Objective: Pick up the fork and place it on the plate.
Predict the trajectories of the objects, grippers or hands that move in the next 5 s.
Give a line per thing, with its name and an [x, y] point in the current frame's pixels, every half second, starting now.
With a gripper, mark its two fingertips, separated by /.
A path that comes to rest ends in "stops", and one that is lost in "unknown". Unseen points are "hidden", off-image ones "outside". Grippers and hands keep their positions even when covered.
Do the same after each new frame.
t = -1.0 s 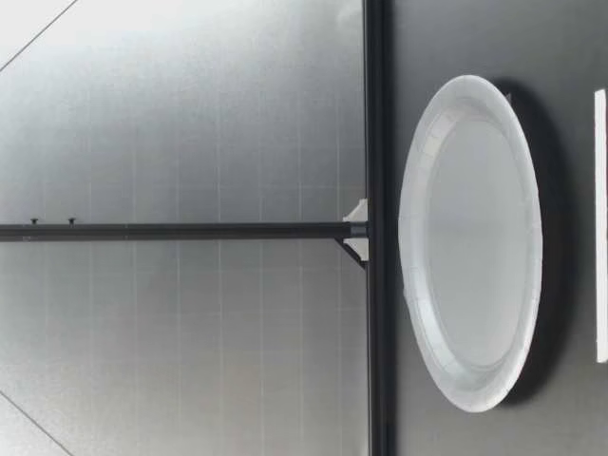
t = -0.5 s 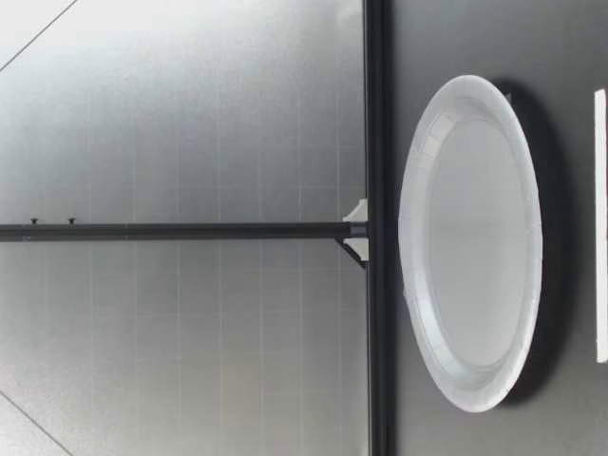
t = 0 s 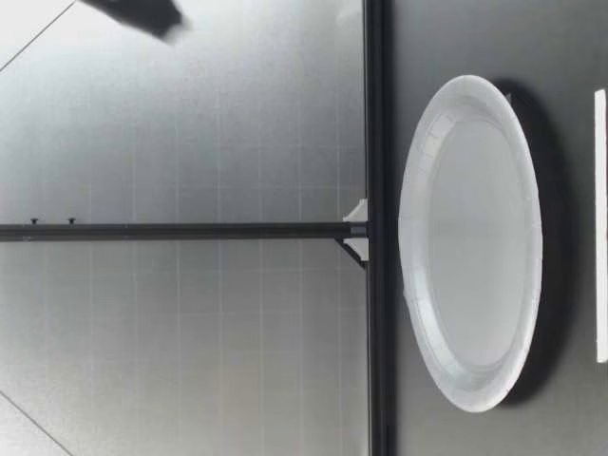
white plastic fork: hidden hidden hidden hidden hidden hidden [459, 415] [138, 395] [15, 397] [22, 409] [22, 412]
right gripper: outside outside outside outside outside outside outside [34, 436]/[72, 404] [44, 421]/[78, 390] [44, 409]/[78, 376] [46, 404]/[75, 376]

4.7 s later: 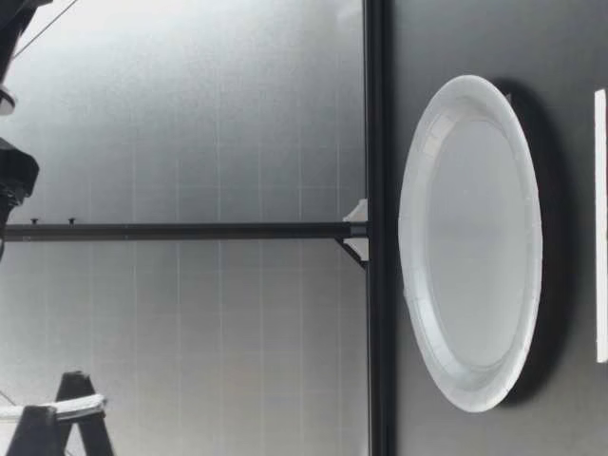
white plastic fork: [24, 412] [22, 412] [19, 412] hidden [143, 390] [314, 390] [492, 395] [513, 409] [514, 409] [525, 405] [528, 405]
left gripper: outside outside outside [0, 285]/[7, 283] [111, 279]/[138, 273] [115, 225]/[158, 231] [93, 172]/[145, 192] [96, 173]/[151, 194] [105, 176]/[162, 197] [110, 177]/[167, 197] [110, 178]/[161, 199]
right gripper: [40, 408]/[75, 373] [50, 402]/[75, 378] [60, 397]/[75, 383] outside outside outside outside outside outside outside outside

